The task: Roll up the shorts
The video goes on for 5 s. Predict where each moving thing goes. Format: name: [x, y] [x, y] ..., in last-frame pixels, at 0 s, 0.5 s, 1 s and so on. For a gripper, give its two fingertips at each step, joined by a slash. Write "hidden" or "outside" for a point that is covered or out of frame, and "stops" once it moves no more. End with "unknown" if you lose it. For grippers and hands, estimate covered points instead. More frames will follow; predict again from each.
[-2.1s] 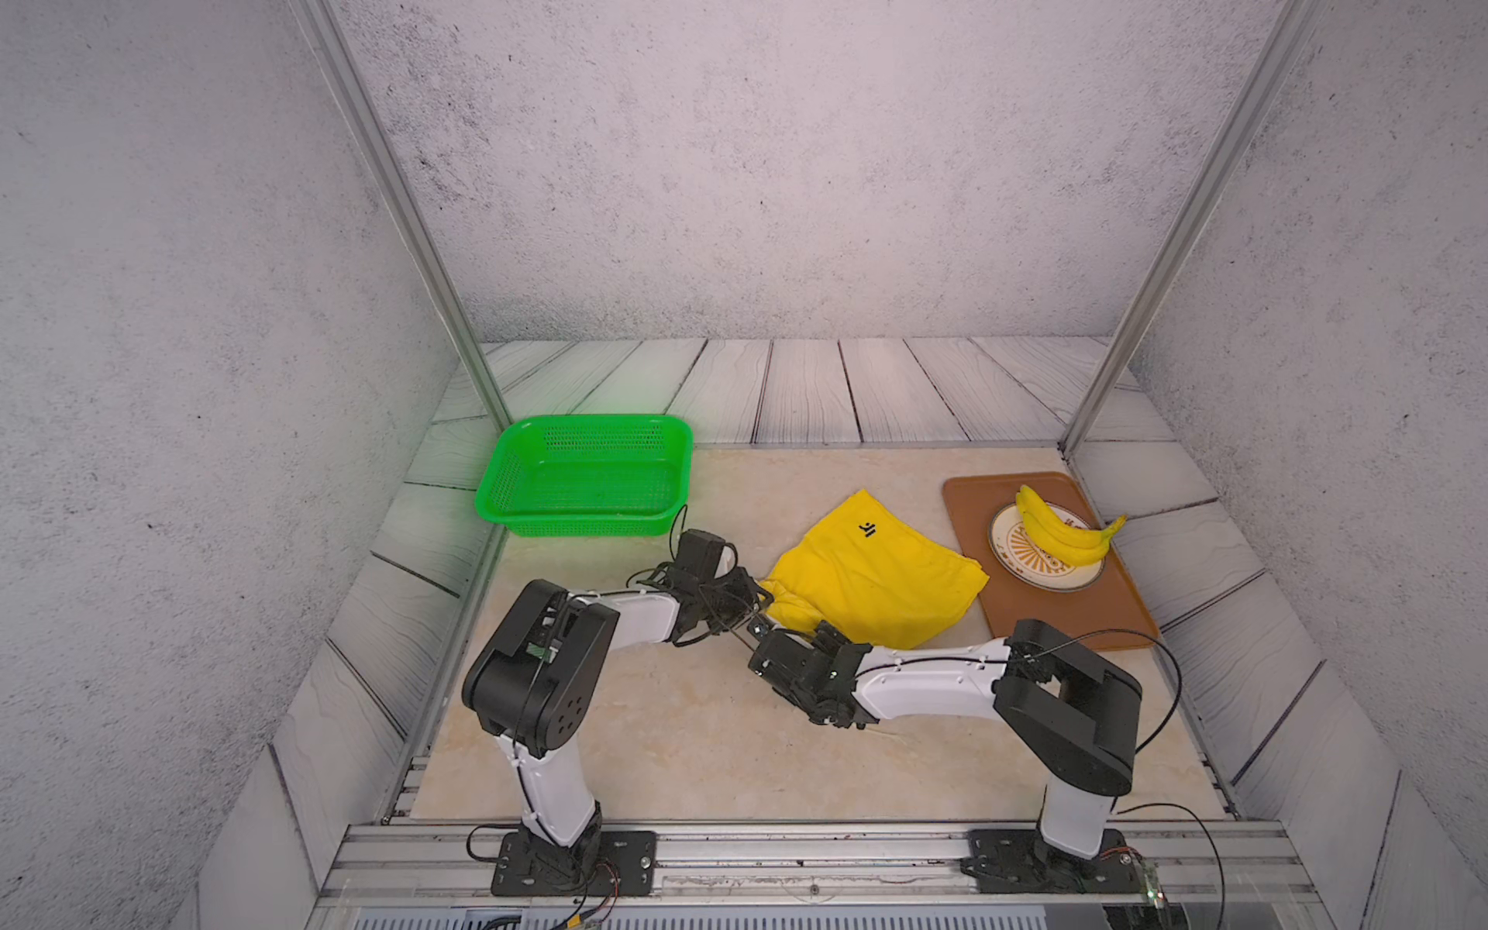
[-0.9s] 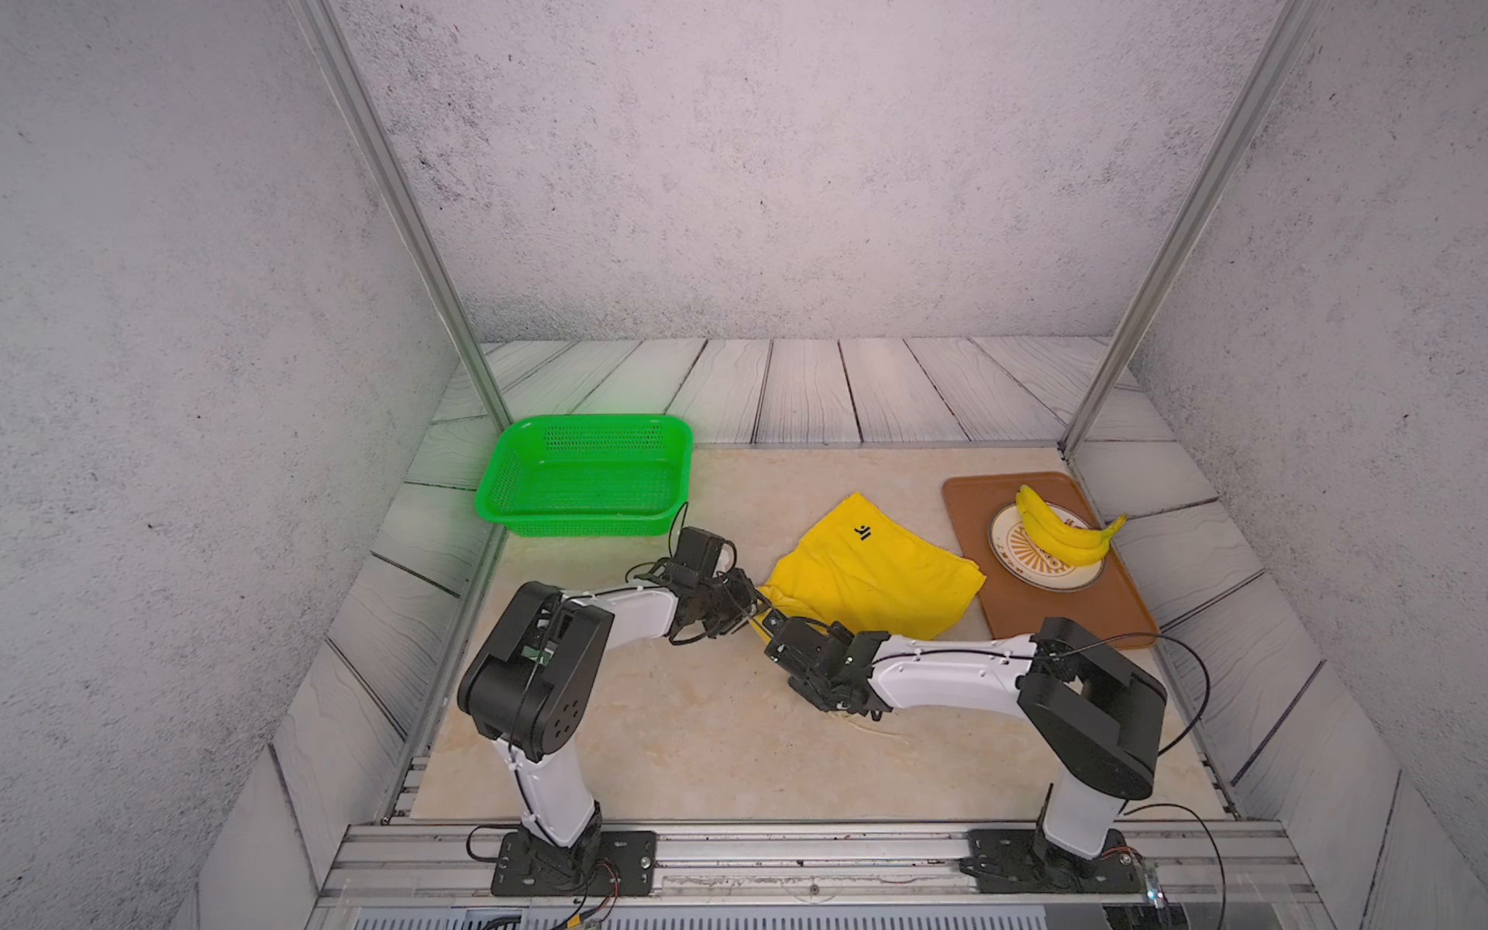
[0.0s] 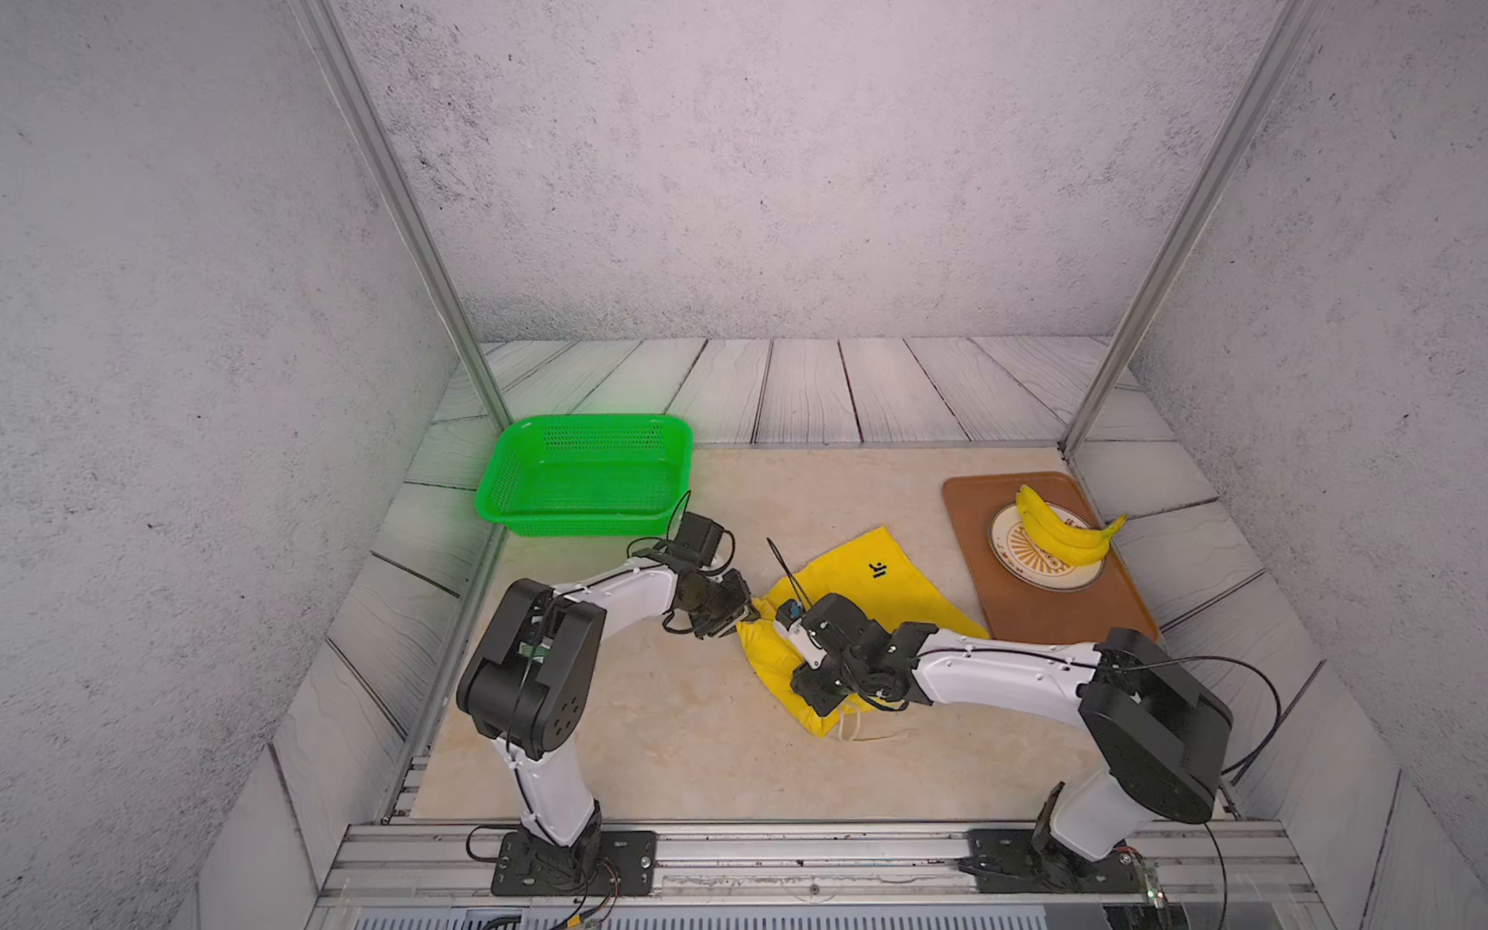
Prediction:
yellow shorts: [860, 628] [860, 628] [860, 628] [865, 642] [872, 656] [878, 656] [865, 655] [826, 654] [816, 646] [814, 637] [809, 631]
robot's left gripper: [748, 622]/[757, 615] [749, 622]/[758, 615] [751, 622]/[759, 615] [728, 613]/[754, 594] [736, 638]/[763, 619] [781, 622]/[790, 613] [765, 601]/[768, 599] [719, 622]/[723, 619] [709, 631]/[713, 628] [711, 630]/[714, 627] [684, 622]/[715, 596]
robot's right gripper: [791, 690]/[803, 679] [774, 689]/[816, 646] [789, 689]/[802, 675] [790, 696]/[797, 692] [804, 707]/[810, 706] [808, 695]/[813, 695] [809, 697]/[837, 690] [779, 713]/[826, 672] [736, 740]/[782, 690] [754, 717]/[794, 677] [764, 704]/[780, 689]

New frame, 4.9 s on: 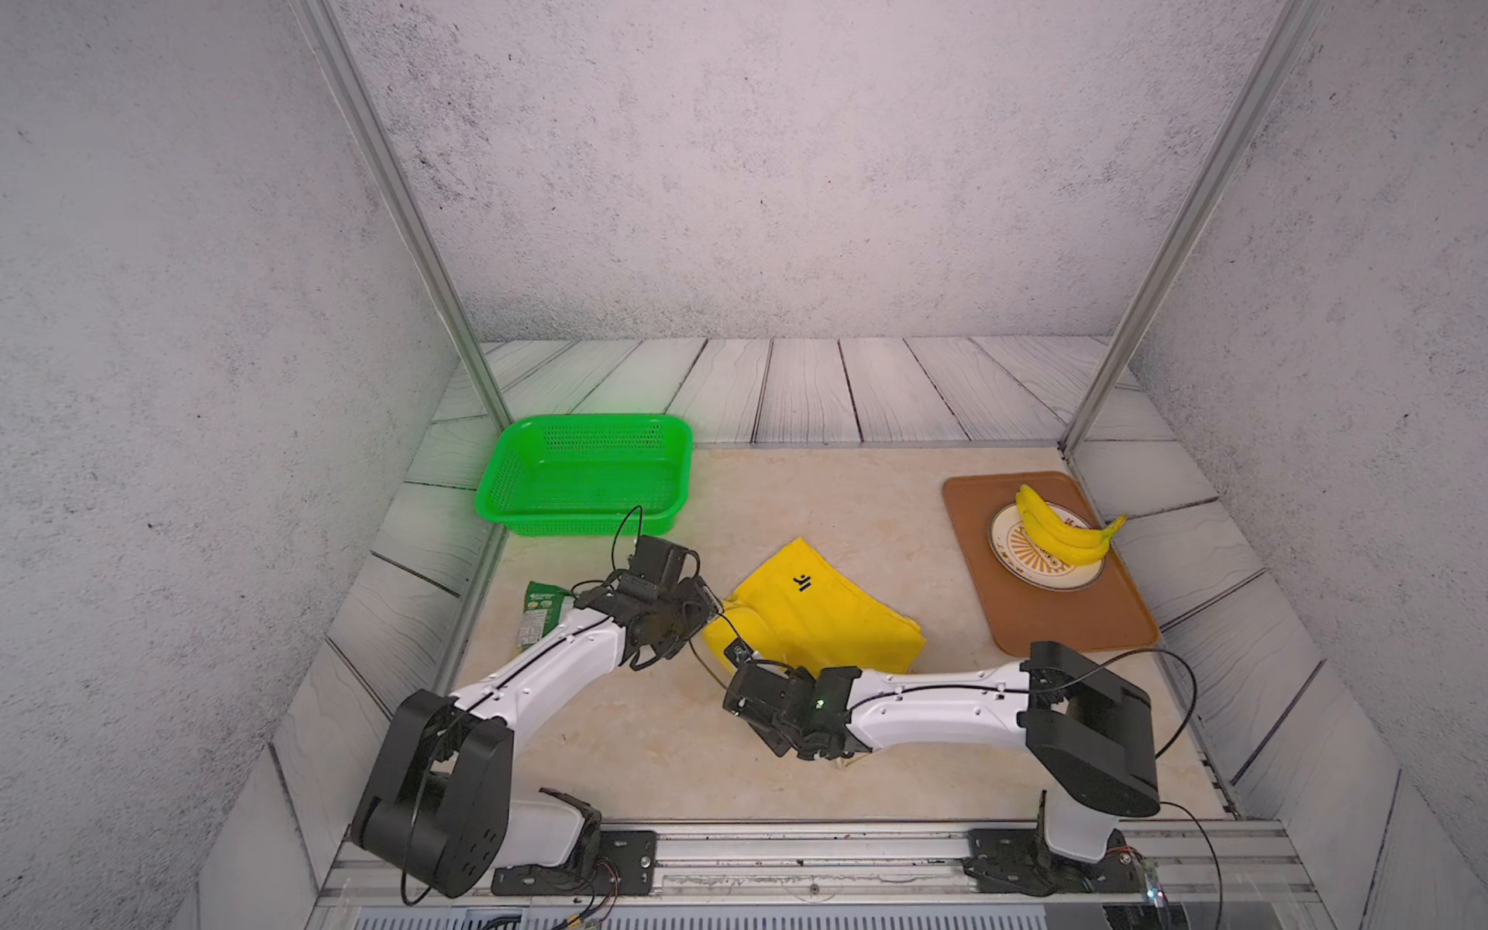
robot's left gripper: [690, 631]/[720, 605] [683, 634]/[714, 610] [709, 616]/[737, 593] [729, 604]/[754, 584] [736, 602]/[764, 586] [743, 603]/[772, 589] [744, 605]/[775, 589] [710, 607]/[742, 586] [728, 623]/[758, 604] [757, 616]/[768, 610] [754, 621]/[759, 618]
robot's right gripper: [766, 706]/[782, 689] [759, 688]/[774, 682] [761, 669]/[771, 671] [773, 662]/[793, 667] [807, 661]/[846, 649] [765, 686]/[808, 647] [778, 692]/[807, 665] [779, 695]/[801, 679] [766, 693]/[779, 690] [771, 691]/[786, 688] [796, 684]/[837, 663]

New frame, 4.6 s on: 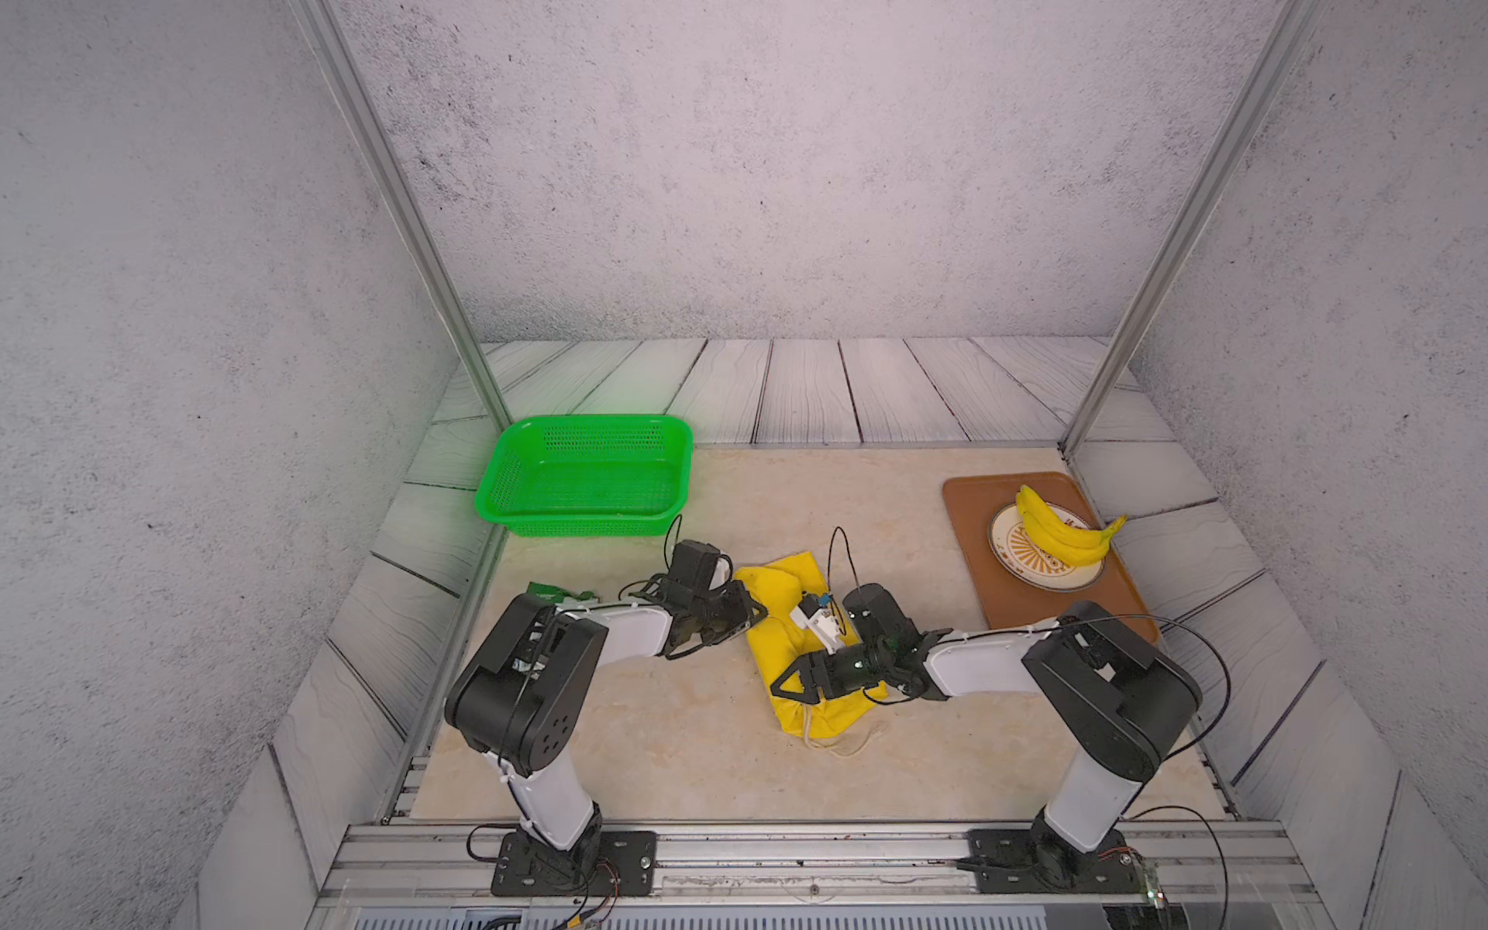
yellow shorts: [809, 644] [809, 651] [809, 658] [810, 655] [814, 652] [824, 647] [828, 649] [829, 649] [828, 648] [821, 639] [822, 607]
robot's left gripper: [760, 615]/[764, 612] [753, 623]/[759, 620] [753, 631]/[759, 627] [743, 633]/[762, 621] [725, 617]/[753, 600] [774, 615]/[804, 602] [794, 619]/[825, 611] [796, 620]/[827, 614] [796, 621]/[827, 615] [765, 614]/[799, 606] [741, 614]/[780, 599]
robot's right gripper: [772, 692]/[791, 687] [795, 687]/[838, 660] [762, 694]/[805, 654] [770, 683]/[789, 667] [800, 656]/[817, 654] [829, 653]/[841, 659] [835, 655]/[857, 665] [845, 623]/[885, 635] [818, 633]/[837, 648] [817, 636]/[821, 642] [820, 602]/[822, 605]

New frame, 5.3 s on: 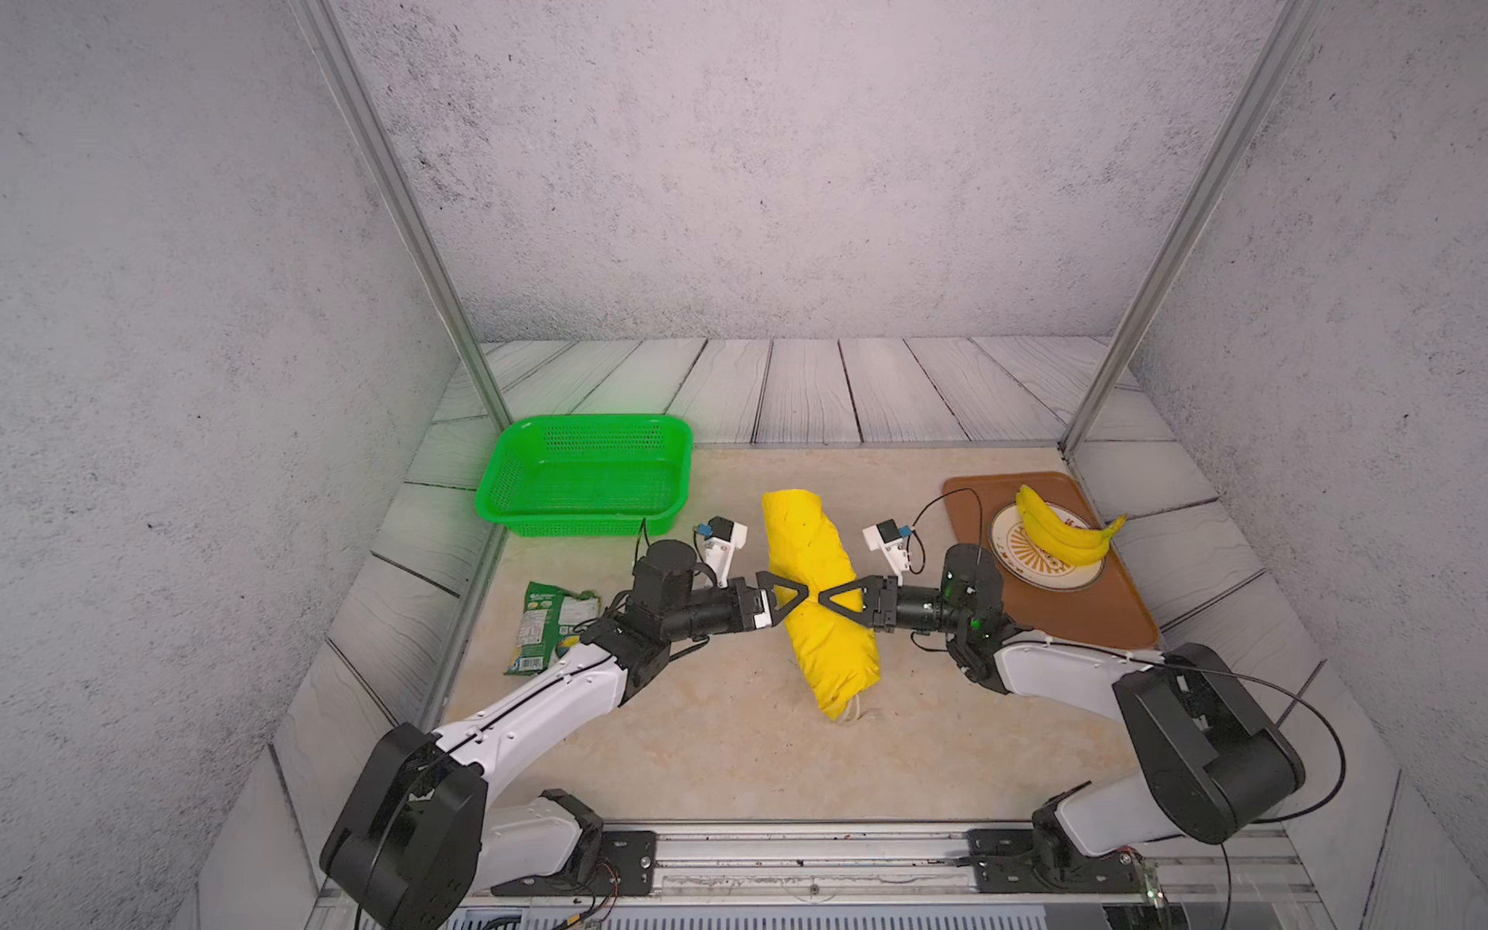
yellow shorts: [821, 602] [830, 607] [818, 581] [695, 442] [603, 399] [597, 440] [595, 467] [594, 494] stops
robot's left gripper: [774, 596]/[807, 589] [817, 590]/[824, 588] [807, 561]/[811, 558] [684, 434]/[688, 429] [581, 388]/[584, 382] [596, 454]/[599, 448] [599, 480]/[602, 473] [584, 530]/[599, 484] [568, 531]/[586, 481] [546, 490]/[577, 440] [565, 523]/[624, 501]
robot's right gripper: [820, 598]/[821, 600] [823, 606]/[824, 607] [837, 605]/[844, 604] [860, 615]/[872, 613] [859, 637]/[872, 640] [854, 631]/[866, 637] [856, 627]/[868, 632] [861, 626]/[873, 630] [863, 627]/[876, 631] [860, 577]/[883, 583] [917, 512]/[972, 524]

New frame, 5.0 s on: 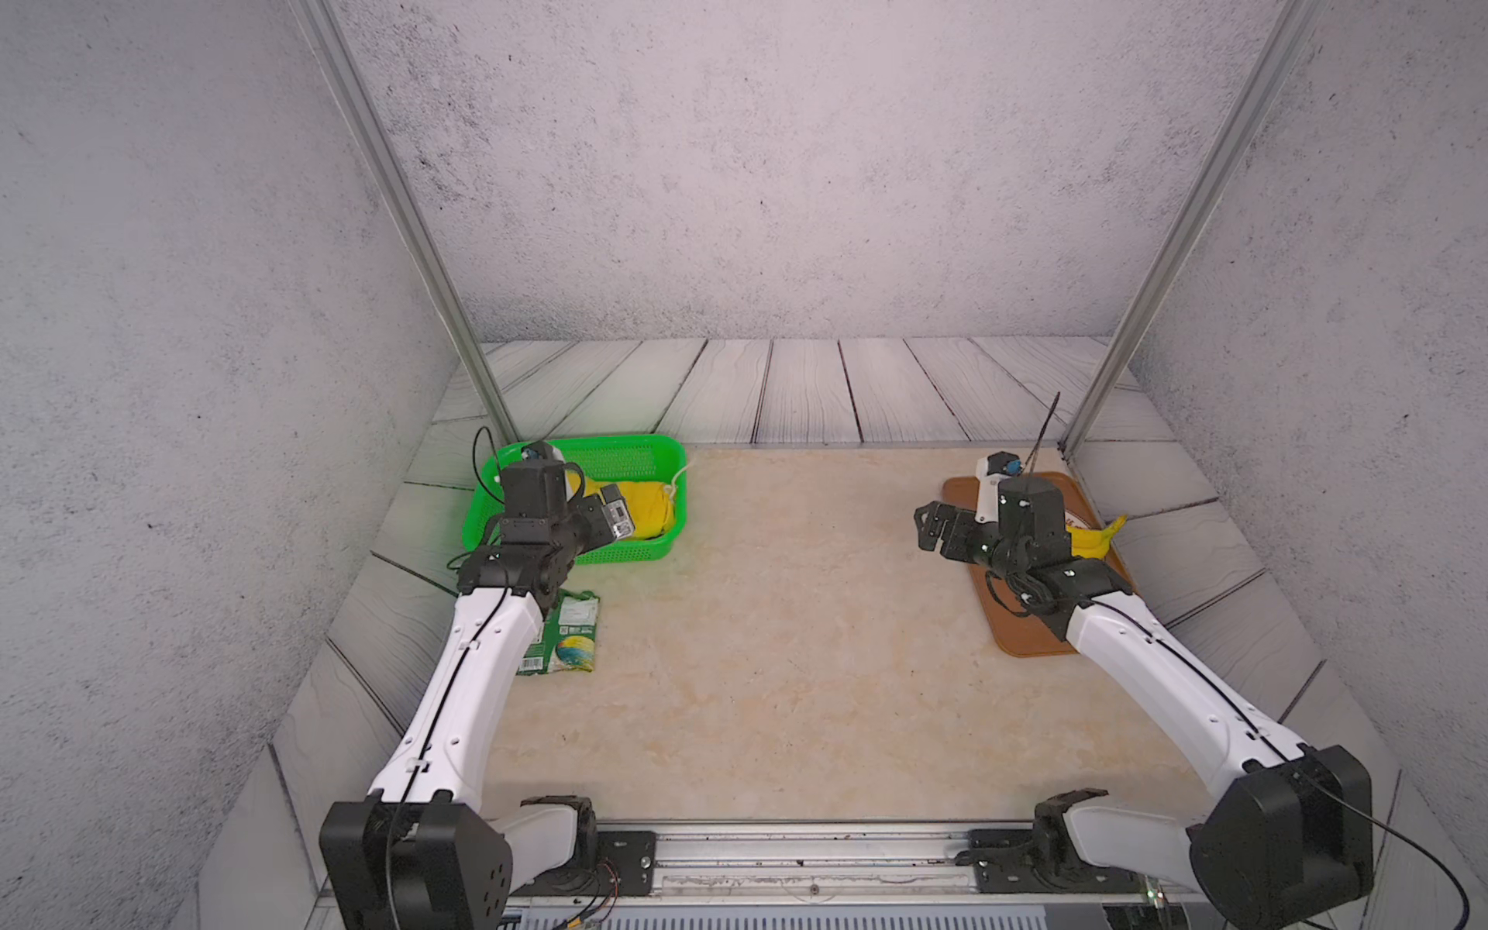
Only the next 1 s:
robot's left gripper: [565, 523]/[624, 501] [544, 585]/[604, 572] [560, 590]/[618, 581]
robot's right gripper: [917, 512]/[972, 524] [993, 571]/[1059, 579] [976, 579]/[1037, 585]

